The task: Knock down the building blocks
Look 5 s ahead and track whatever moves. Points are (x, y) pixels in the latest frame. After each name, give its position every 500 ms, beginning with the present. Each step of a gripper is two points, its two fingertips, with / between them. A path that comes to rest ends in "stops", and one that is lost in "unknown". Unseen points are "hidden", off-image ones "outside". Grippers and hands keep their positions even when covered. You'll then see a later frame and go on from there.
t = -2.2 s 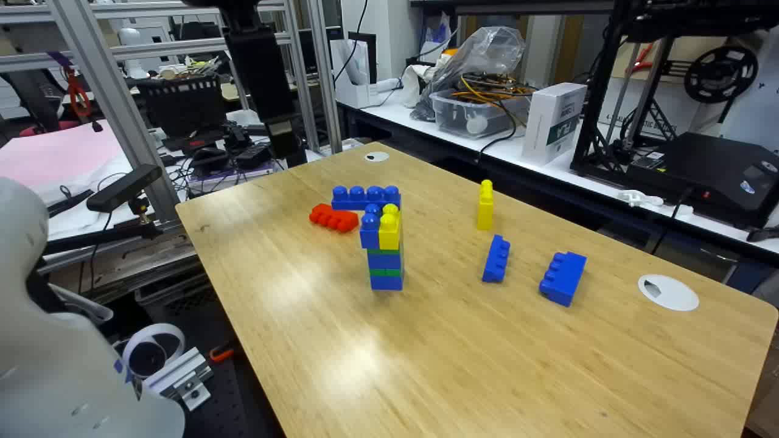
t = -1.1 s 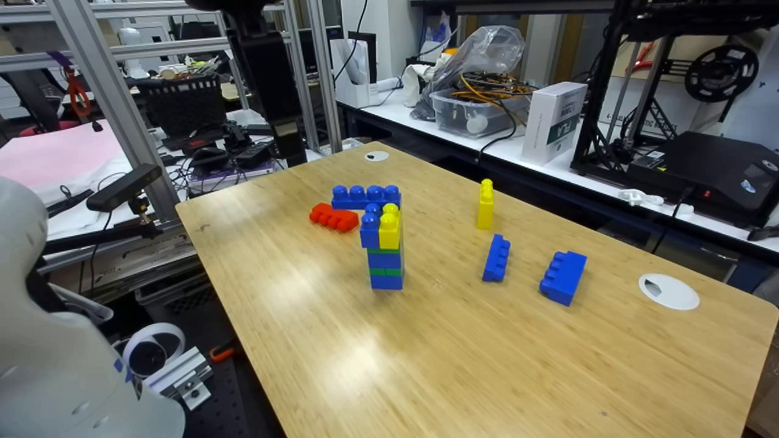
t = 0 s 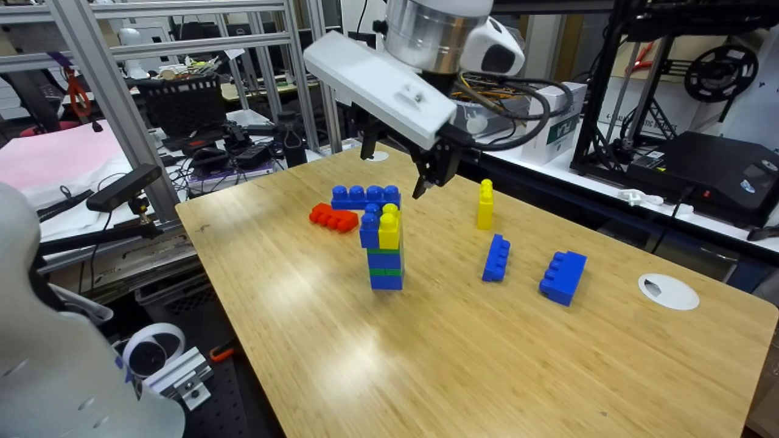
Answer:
gripper: (416, 192)/(368, 158) (417, 226)/(371, 192) (429, 231)/(384, 199) (435, 232)/(391, 200) (434, 232)/(391, 200) (437, 251)/(398, 218) (435, 240)/(406, 201) (433, 241)/(415, 200) (431, 243)/(414, 201) (415, 253)/(399, 210) (407, 260)/(388, 221)

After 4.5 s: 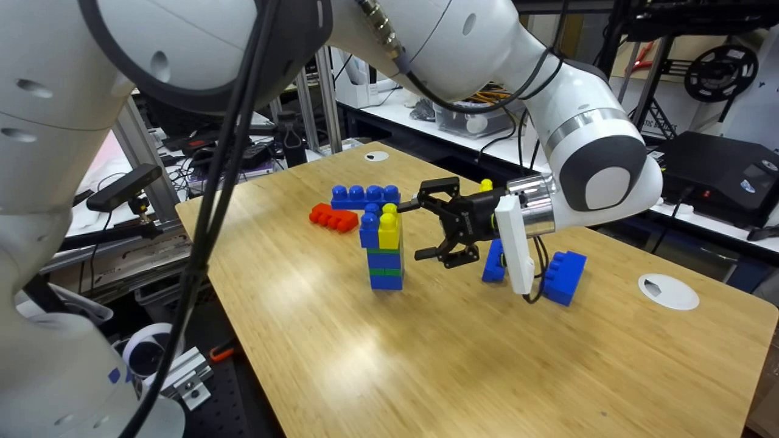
gripper: (414, 254)/(398, 211) (406, 260)/(386, 221) (394, 256)/(373, 215) (385, 249)/(365, 204) (360, 250)/(343, 205) (351, 255)/(335, 209) (353, 254)/(338, 209) (358, 253)/(345, 209) (358, 249)/(345, 206) (363, 247)/(351, 204) (358, 242)/(350, 212)

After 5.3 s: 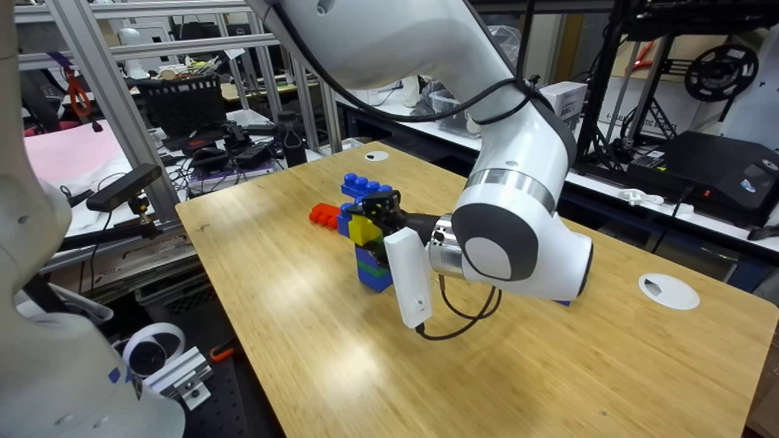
blue, yellow and green block section: (366, 215) (371, 231) (376, 247) (373, 265) (364, 285) (361, 284) (358, 284) (352, 283) (338, 282) (327, 281) (327, 281)
blue block stack with green stripe: (376, 266) (401, 274) (426, 281) (433, 283) (427, 281) (426, 281) (424, 280) (422, 281) (417, 284) (417, 287) (427, 288)
gripper: (359, 241)/(351, 212) (380, 221)/(366, 191) (397, 222)/(374, 195) (404, 263)/(379, 242) (410, 272)/(385, 251) (407, 275)/(383, 254) (399, 280)/(375, 258) (387, 277)/(364, 255) (358, 278)/(336, 257) (363, 277)/(340, 256) (417, 271)/(392, 252)

